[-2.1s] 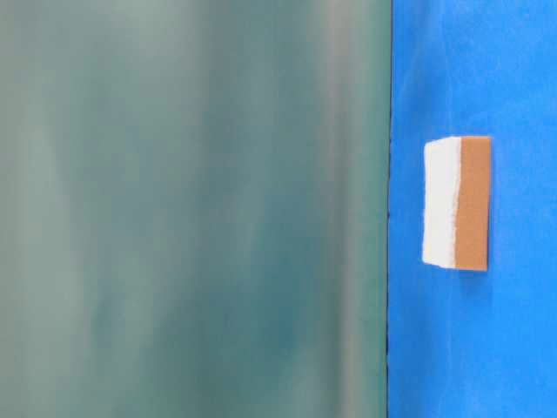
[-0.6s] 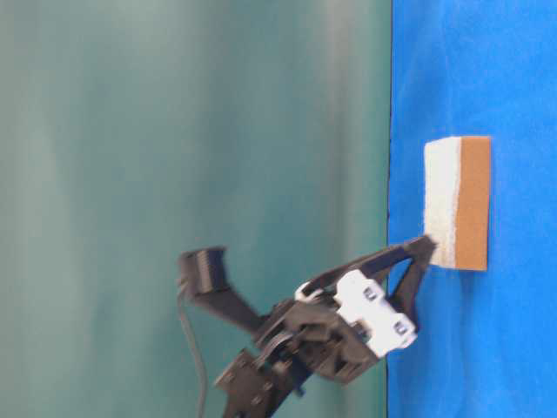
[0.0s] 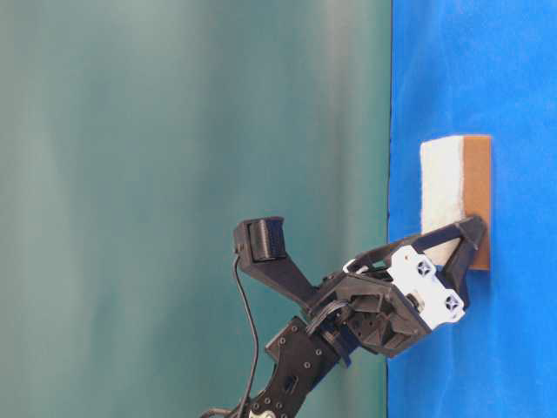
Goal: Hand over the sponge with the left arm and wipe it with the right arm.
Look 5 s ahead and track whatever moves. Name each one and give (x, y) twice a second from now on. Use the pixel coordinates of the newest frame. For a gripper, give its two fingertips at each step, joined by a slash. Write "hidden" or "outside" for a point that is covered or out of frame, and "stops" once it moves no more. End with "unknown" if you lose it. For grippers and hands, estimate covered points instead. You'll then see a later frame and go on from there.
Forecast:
orange and white sponge: (457, 203) (421, 218) (385, 234) (364, 243) (366, 243) (369, 242) (378, 245) (390, 249) (401, 253) (393, 247) (409, 218)
left gripper: (483, 223)/(453, 228) (446, 245)/(423, 247) (409, 266)/(394, 266) (388, 280)/(377, 278) (390, 280)/(379, 279) (392, 280)/(382, 279) (394, 282)/(384, 281) (396, 285)/(386, 283) (398, 287)/(388, 286) (392, 280)/(380, 275) (351, 322)/(336, 308)
right gripper: outside outside outside outside outside (232, 99)/(236, 124) (284, 139)/(283, 155) (348, 188)/(343, 194) (412, 238)/(402, 233) (399, 224)/(390, 221) (413, 191)/(403, 190)

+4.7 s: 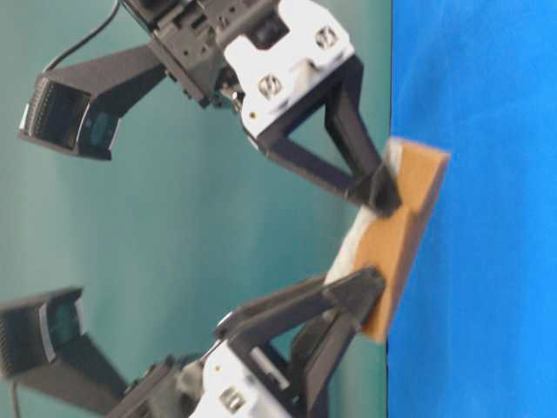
orange and white sponge: (391, 237) (420, 206) (466, 184) (551, 196) (517, 189) (509, 184) (544, 187) (539, 184) (488, 180) (519, 189) (555, 190)
left gripper: (383, 278)/(365, 275) (330, 349)/(317, 329) (288, 407)/(279, 373) (288, 407)/(279, 373) (288, 405)/(279, 372) stops
right gripper: (394, 210)/(386, 208) (424, 179)/(414, 178) (470, 158)/(461, 158) (551, 173)/(549, 173) (518, 170)/(508, 169) (514, 165)/(503, 164) (551, 160)/(543, 159) (539, 156)/(535, 157) (491, 164)/(481, 163) (524, 167)/(512, 166) (555, 159)/(555, 159)

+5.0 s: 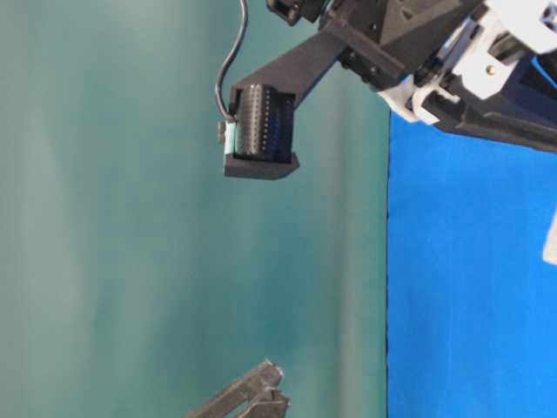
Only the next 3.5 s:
orange and white sponge: (555, 190) (555, 179) (538, 181) (524, 183) (531, 186) stops
left gripper: (288, 401)/(278, 370) (288, 401)/(278, 370) (288, 401)/(278, 370) (288, 401)/(278, 370) (288, 401)/(278, 370) (288, 401)/(278, 370) (274, 406)/(267, 372) outside
right gripper: (555, 159)/(555, 159) (554, 157)/(542, 158) (537, 162)/(526, 161) (529, 165)/(511, 165) (530, 164)/(484, 167) (413, 155)/(375, 159) (351, 137)/(321, 143) (262, 59)/(243, 77)

